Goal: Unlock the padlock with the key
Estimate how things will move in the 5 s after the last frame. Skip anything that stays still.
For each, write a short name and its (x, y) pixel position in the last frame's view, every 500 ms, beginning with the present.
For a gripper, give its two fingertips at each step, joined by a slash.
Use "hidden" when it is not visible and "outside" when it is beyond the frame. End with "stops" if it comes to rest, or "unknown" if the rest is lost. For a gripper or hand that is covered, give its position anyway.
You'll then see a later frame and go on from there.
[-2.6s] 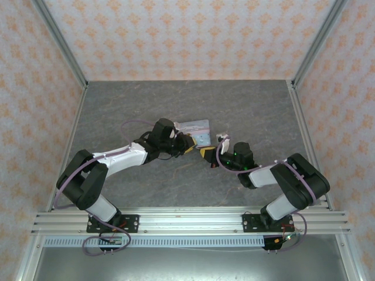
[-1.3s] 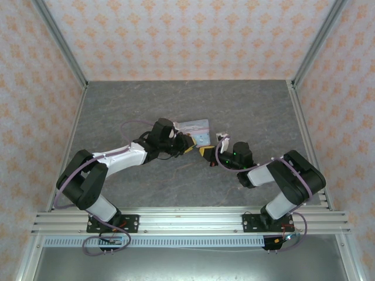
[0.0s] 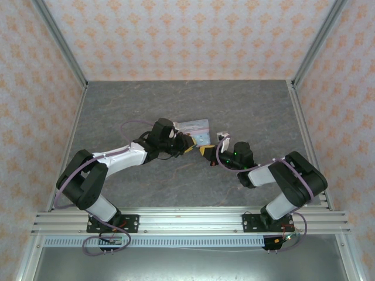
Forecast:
blue cartoon tin box: (191, 134) (190, 133) (189, 132) (189, 132) (188, 133) (188, 132) (188, 132) (188, 132) (189, 133) (184, 134) (180, 135)
small teal padlock: (199, 147) (198, 146) (197, 145) (196, 145) (195, 146) (195, 146) (195, 146) (195, 145) (196, 145) (194, 141) (193, 143)
robot's left gripper: (193, 146)/(195, 144) (193, 145)/(195, 143) (192, 144)/(193, 142) (191, 143)/(193, 142) (190, 145)/(192, 144) (190, 145)/(192, 144) (190, 145)/(192, 144) (191, 145)/(193, 143) (192, 145)/(194, 144) (195, 150)/(196, 149) (193, 154)/(194, 153)
robot's right gripper: (201, 148)/(201, 148) (201, 148)/(201, 148) (199, 147)/(199, 147) (197, 146)/(197, 146) (196, 147)/(196, 147) (196, 147)/(196, 147) (196, 147)/(196, 147) (196, 147)/(196, 147) (197, 148)/(197, 148) (194, 136)/(194, 136) (195, 142)/(196, 142)

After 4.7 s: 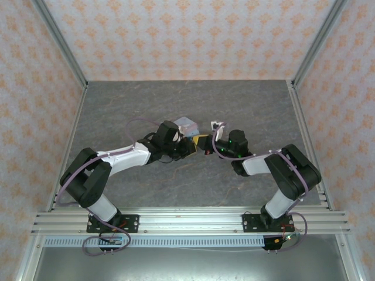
blue cartoon tin box: (181, 135) (179, 136) (179, 138) (178, 143) (181, 144) (184, 142) (184, 141) (183, 140) (184, 138) stops
small teal padlock: (193, 139) (192, 146) (188, 154) (186, 160) (184, 162) (184, 160) (184, 160) (184, 159) (184, 158) stops
small silver key: hidden hidden (184, 156) (182, 162) (181, 163) (180, 162) hidden hidden hidden hidden hidden
robot's left gripper: (195, 151)/(196, 150) (186, 152)/(190, 149) (175, 157)/(181, 150) (173, 163)/(180, 153) (174, 156)/(182, 146) (173, 158)/(180, 150) (181, 162)/(186, 155) (180, 159)/(183, 154) (182, 158)/(184, 154) (184, 157)/(186, 155) (187, 156)/(188, 155)
robot's right gripper: (195, 138)/(195, 138) (196, 143)/(196, 143) (193, 151)/(193, 151) (192, 161)/(192, 161) (190, 163)/(190, 163) (188, 162)/(188, 162) (188, 161)/(188, 161) (187, 161)/(187, 161) (187, 160)/(187, 160) (187, 159)/(187, 159) (188, 159)/(192, 160)

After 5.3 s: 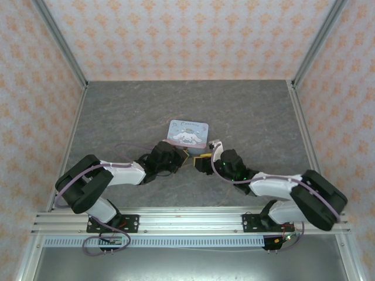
robot's left gripper: (187, 156)/(187, 155) (188, 156)/(188, 156) (188, 156)/(188, 156) (188, 155)/(188, 155) (188, 155)/(189, 155) (188, 155)/(189, 154) (179, 157)/(184, 151) (162, 148)/(170, 138) (165, 142)/(175, 134) (166, 145)/(174, 139) (165, 148)/(172, 141)
robot's right gripper: (195, 158)/(201, 156) (194, 170)/(199, 162) (192, 164)/(196, 156) (191, 161)/(193, 157) (192, 157)/(192, 156) (192, 156)/(192, 156) (195, 158)/(195, 158) (194, 162)/(196, 162) (195, 153)/(203, 154) (194, 145)/(202, 145) (190, 155)/(197, 155)

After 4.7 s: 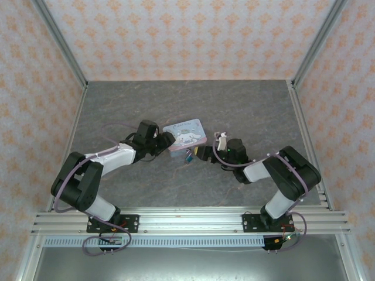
small teal padlock: (189, 157) (188, 157) (188, 157) (187, 157) (191, 153) (200, 149) (211, 165) (216, 174) stops
small silver key: (186, 162) (186, 162) (186, 162) (186, 162) (189, 158) (200, 154) (210, 170) (215, 179) stops
robot's left gripper: (165, 147)/(173, 140) (165, 148)/(172, 141) (165, 148)/(172, 141) (164, 148)/(172, 142) (163, 150)/(171, 143) (159, 152)/(169, 145) (140, 145)/(154, 139) (136, 148)/(151, 142) (128, 144)/(144, 138) (111, 131)/(131, 130) (115, 134)/(133, 133)
robot's right gripper: (195, 149)/(203, 149) (187, 153)/(193, 153) (187, 153)/(190, 153) (189, 154)/(189, 154) (193, 149)/(193, 149) (203, 143)/(203, 143) (218, 157)/(218, 157) (216, 171)/(218, 171) (224, 145)/(237, 146) (255, 133)/(275, 140) (257, 129)/(276, 135)

